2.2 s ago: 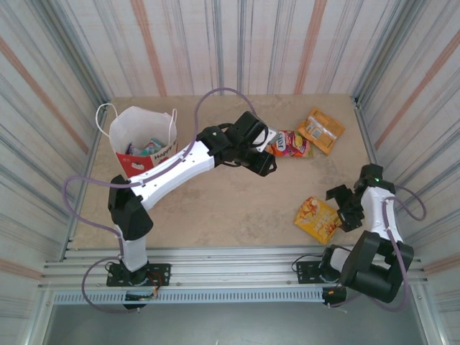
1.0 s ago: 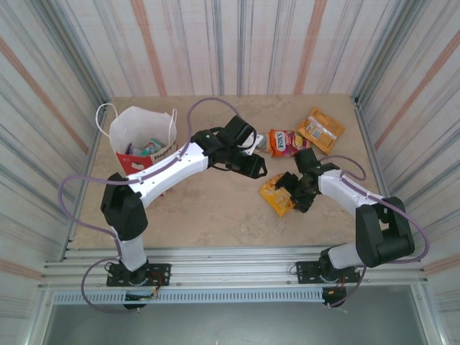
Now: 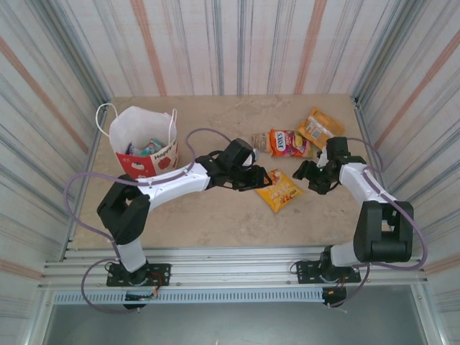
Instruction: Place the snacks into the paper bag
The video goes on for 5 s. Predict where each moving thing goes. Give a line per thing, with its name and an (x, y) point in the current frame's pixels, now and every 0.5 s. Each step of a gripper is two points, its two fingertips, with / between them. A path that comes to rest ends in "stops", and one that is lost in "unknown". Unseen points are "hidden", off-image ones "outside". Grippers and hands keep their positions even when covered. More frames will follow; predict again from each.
yellow snack bag: (278, 190) (278, 190) (278, 190) (278, 190) (277, 193) (276, 188) (272, 166) (245, 120) (187, 87) (134, 101) (143, 131)
robot's left gripper: (258, 185)/(270, 183) (258, 189)/(269, 186) (255, 197)/(264, 192) (257, 198)/(265, 193) (261, 197)/(268, 191) (266, 190)/(269, 188) (266, 164)/(268, 164) (237, 117)/(239, 118) (173, 81)/(176, 82) (126, 104)/(129, 104) (136, 129)/(139, 129)
robot's right gripper: (293, 176)/(308, 186) (279, 195)/(293, 203) (288, 170)/(302, 178) (281, 178)/(292, 183) (280, 189)/(288, 194) (281, 186)/(289, 192) (293, 166)/(302, 173) (257, 154)/(268, 156) (217, 146)/(228, 145) (212, 151)/(222, 151) (210, 156)/(220, 155)

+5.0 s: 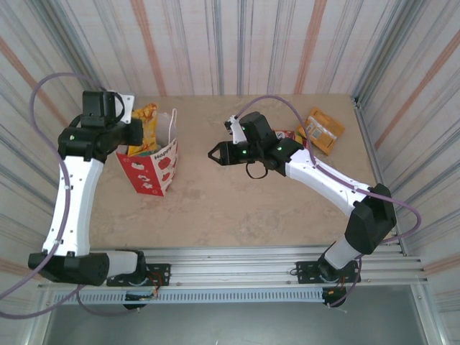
yellow snack bag: (143, 131) (153, 145) (153, 145) hidden (153, 145) (153, 145) (153, 145) (153, 145) (153, 145) (153, 145) hidden
orange snack pouch: (321, 130) (321, 130) (321, 130) (321, 130) (321, 130) (321, 130) (321, 130) (321, 130) (321, 120) (287, 127) (264, 161)
robot's left gripper: (136, 129)/(139, 129) (119, 118)/(134, 120) (150, 119)/(163, 121) (215, 119)/(227, 125) (258, 128)/(269, 135) (274, 131)/(285, 137) (275, 132)/(286, 136) (272, 131)/(283, 135) (258, 134)/(270, 139) (255, 145)/(266, 154) (241, 152)/(253, 165)
robot's right gripper: (210, 156)/(220, 155) (212, 156)/(225, 155) (235, 146)/(249, 147) (296, 138)/(308, 146) (330, 145)/(338, 155) (332, 135)/(339, 144) (331, 135)/(336, 142) (331, 137)/(332, 137) (338, 124)/(338, 124) (298, 124)/(298, 124) (278, 159)/(278, 158)

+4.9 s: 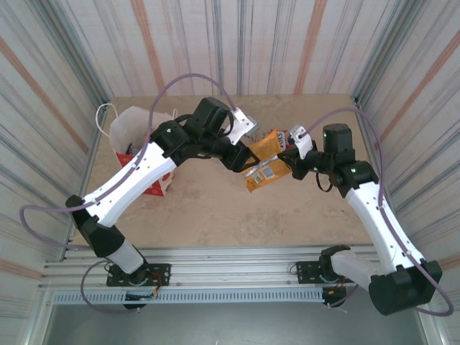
orange snack pouch: (264, 161) (262, 160) (257, 161) (252, 163) (246, 166) (234, 157) (215, 129) (174, 91) (139, 100) (138, 134) (144, 132)
robot's left gripper: (245, 150)/(257, 162) (241, 158)/(252, 171) (233, 154)/(244, 169) (229, 152)/(241, 169) (231, 152)/(240, 168) (243, 164)/(246, 170) (227, 147)/(228, 148) (166, 82)/(167, 83) (136, 101)/(137, 101) (135, 131)/(136, 131) (133, 128)/(144, 130)
robot's right gripper: (279, 156)/(279, 156) (274, 160)/(274, 160) (270, 160)/(270, 160) (263, 161)/(263, 161) (262, 162)/(262, 162) (261, 160)/(261, 160) (261, 155)/(267, 142) (255, 152)/(260, 143) (250, 156)/(254, 148) (244, 162)/(248, 154) (243, 163)/(247, 155)

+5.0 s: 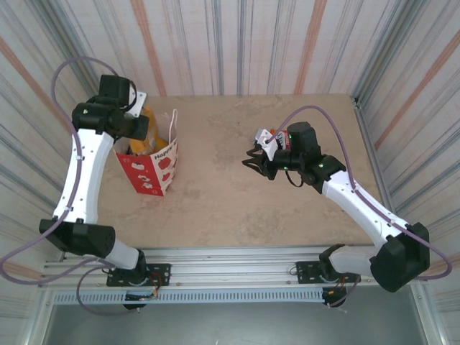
orange snack pouch: (144, 132) (156, 139) (160, 140) (162, 141) (162, 141) (163, 141) (163, 141) (163, 141) hidden hidden hidden
robot's left gripper: (133, 127)/(144, 130) (131, 124)/(144, 125) (149, 138)/(159, 138) (156, 140)/(165, 139) (159, 135)/(171, 135) (164, 142)/(170, 142) (165, 141)/(172, 141) (159, 114)/(174, 116) (200, 119)/(214, 126) (234, 115)/(245, 123) (242, 115)/(253, 123)
robot's right gripper: (243, 163)/(247, 155) (242, 160)/(247, 151) (242, 161)/(247, 152) (242, 161)/(248, 153) (243, 161)/(249, 153) (245, 160)/(252, 152) (248, 158)/(255, 152) (259, 148)/(267, 145) (293, 133)/(305, 135) (304, 137)/(316, 141) (300, 140)/(311, 143)

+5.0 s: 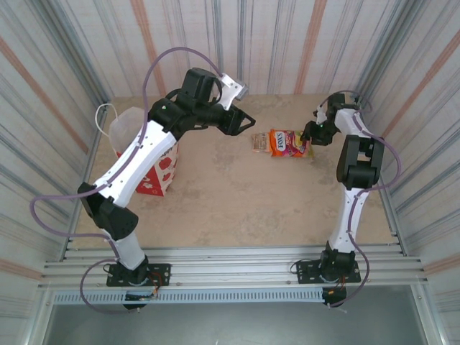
Fox's candy bag: (291, 144) (290, 143) (291, 142) (285, 145) (277, 149) (267, 161) (257, 173) (247, 159) (206, 109) (166, 91) (154, 108)
robot's left gripper: (242, 115)/(253, 123) (243, 114)/(254, 122) (241, 114)/(252, 121) (239, 129)/(249, 137) (244, 147)/(252, 156) (253, 154)/(259, 166) (259, 169)/(260, 172) (253, 157)/(254, 160) (216, 108)/(219, 111) (154, 79)/(159, 81) (147, 116)/(151, 118)
robot's right gripper: (301, 139)/(311, 143) (302, 143)/(306, 145) (305, 140)/(305, 140) (304, 134)/(304, 134) (290, 144)/(290, 144) (270, 169)/(270, 169) (267, 165)/(267, 165) (267, 163)/(275, 146) (254, 145)/(267, 133) (240, 153)/(250, 142) (239, 155)/(248, 145)

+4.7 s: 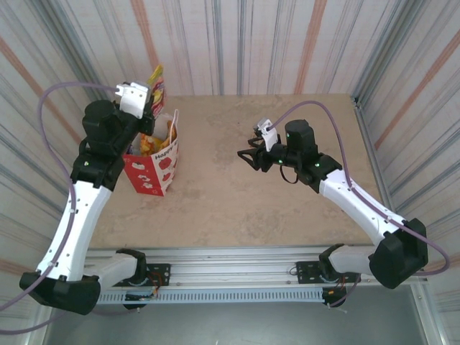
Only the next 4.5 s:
Fox's candy bag: (155, 95) (153, 116) (162, 136) (165, 139) hidden hidden (166, 137) stops
robot's left gripper: (147, 96)/(152, 98) (145, 120)/(149, 122) (142, 115)/(156, 120) (142, 106)/(158, 111) (197, 104)/(210, 113) (235, 114)/(246, 123) (246, 126)/(256, 134) (250, 123)/(261, 130) (252, 117)/(263, 125) (252, 117)/(263, 125)
robot's right gripper: (239, 154)/(248, 143) (239, 155)/(248, 145) (238, 156)/(247, 145) (237, 155)/(247, 144) (253, 140)/(263, 139) (267, 136)/(275, 140) (270, 134)/(277, 139) (267, 139)/(272, 144) (265, 139)/(269, 143) (265, 140)/(267, 143)

